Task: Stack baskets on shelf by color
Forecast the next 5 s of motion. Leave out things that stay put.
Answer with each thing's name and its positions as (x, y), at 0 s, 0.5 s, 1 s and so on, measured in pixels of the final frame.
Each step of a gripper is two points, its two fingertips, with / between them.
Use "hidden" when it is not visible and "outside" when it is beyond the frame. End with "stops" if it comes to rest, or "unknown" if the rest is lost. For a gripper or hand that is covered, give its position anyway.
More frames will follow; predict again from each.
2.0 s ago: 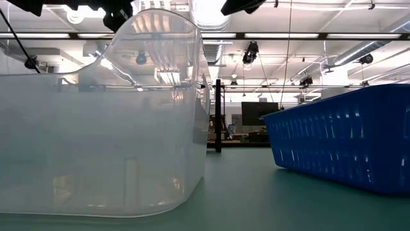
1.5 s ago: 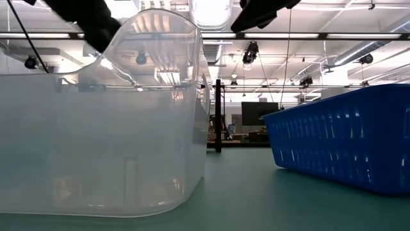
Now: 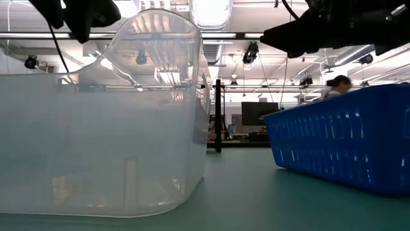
clear plastic basket: (90, 136) (90, 136) (90, 136) (90, 136) (90, 136) (101, 117) (128, 67) (134, 51) (120, 72) (111, 84) (109, 87)
robot's left gripper: (82, 39)/(61, 27) (70, 82)/(46, 77) (65, 93)/(50, 91) (61, 110)/(46, 110) (61, 113)/(55, 112) (65, 94)/(65, 94) (112, 3)/(112, 3) (118, 17)/(118, 17) (106, 51)/(106, 51) (100, 64)/(100, 64) (99, 66)/(99, 66)

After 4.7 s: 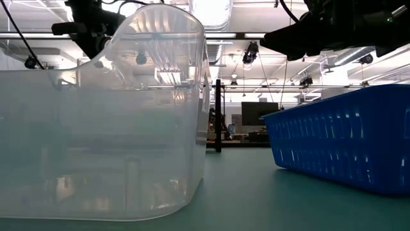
clear plastic basket: (110, 86) (109, 88) (108, 90) (105, 94) (105, 96) (104, 98) (104, 98) (104, 99) (103, 104) (102, 108) (101, 111)
robot's left gripper: (100, 65)/(100, 65) (99, 66)/(99, 66) (97, 70)/(97, 70) (94, 75)/(94, 75) (95, 74)/(93, 75) (98, 65)/(95, 67) (84, 53)/(83, 53) (83, 74)/(83, 74) (99, 73)/(99, 73) (121, 86)/(121, 86) (109, 88)/(109, 88)

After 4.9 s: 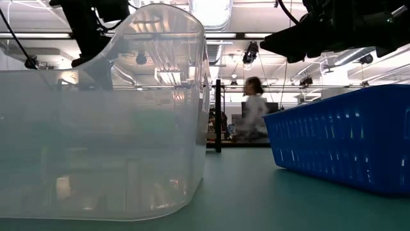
blue plastic basket: (343, 139) (343, 139) (343, 139) (343, 139) (343, 139) (343, 139) (343, 139) (349, 116) (215, 19) (196, 54) (178, 89)
robot's left gripper: (110, 89)/(110, 89) (102, 84)/(102, 84) (130, 47)/(130, 47) outside outside outside outside outside outside outside outside
robot's right gripper: (264, 40)/(260, 44) (264, 41)/(260, 45) (264, 41)/(260, 45) (267, 35)/(261, 42) outside outside/(349, 25) outside outside outside (176, 28)/(176, 28) (178, 72)/(178, 72)

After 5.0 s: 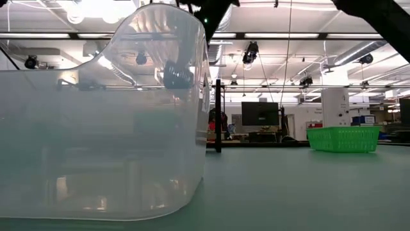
blue plastic basket: (178, 89) (190, 110) (193, 119) stops
green plastic basket: (27, 149) (27, 149) (27, 149) (27, 149) (27, 149) (27, 149) (27, 149) (27, 149) (27, 149) (27, 149) (35, 130)
robot's left gripper: outside outside outside outside outside outside outside outside (55, 57)/(54, 57) outside outside
robot's right gripper: (178, 72)/(178, 72) (194, 105)/(194, 105) (189, 117)/(189, 117) (185, 120)/(186, 120) (186, 113)/(187, 112) (181, 77)/(182, 78) (179, 24)/(178, 27) (186, 21)/(184, 23) outside outside outside

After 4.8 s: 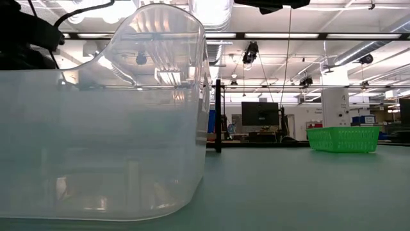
green plastic basket: (27, 149) (48, 102) (69, 56) (99, 62) (130, 82) (154, 98) (154, 100) (153, 102) (152, 105) (151, 111) (150, 117)
robot's left gripper: outside outside (14, 50)/(14, 50) (125, 6)/(125, 6) (146, 66)/(146, 66) (147, 88)/(147, 88) (147, 90)/(147, 90) (147, 90)/(147, 90) (144, 92)/(144, 92) (144, 94)/(142, 95) (146, 80)/(144, 81)
robot's right gripper: outside outside/(236, 0) (239, 4)/(237, 5) (251, 14)/(249, 15) (264, 32)/(262, 33) (266, 36)/(264, 37) stops

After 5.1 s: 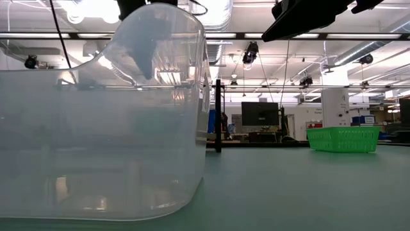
large translucent plastic bin: (103, 132) (103, 132) (103, 132) (103, 132) (104, 132) (103, 133) (102, 137) (56, 130) (36, 132) stops
robot's left gripper: (149, 76)/(147, 76) outside outside (68, 100)/(64, 98) (97, 59)/(94, 58) (87, 28)/(83, 26) (72, 39)/(68, 37) (83, 27)/(79, 25) (51, 35)/(47, 31) outside (11, 105)/(8, 104)
robot's right gripper: (266, 37)/(264, 38) (256, 19)/(254, 20) (250, 3)/(246, 5) outside (223, 22)/(220, 25) (198, 80)/(198, 80) outside (187, 76)/(187, 76) (219, 56)/(219, 56) (214, 52)/(214, 52) (214, 52)/(214, 52)

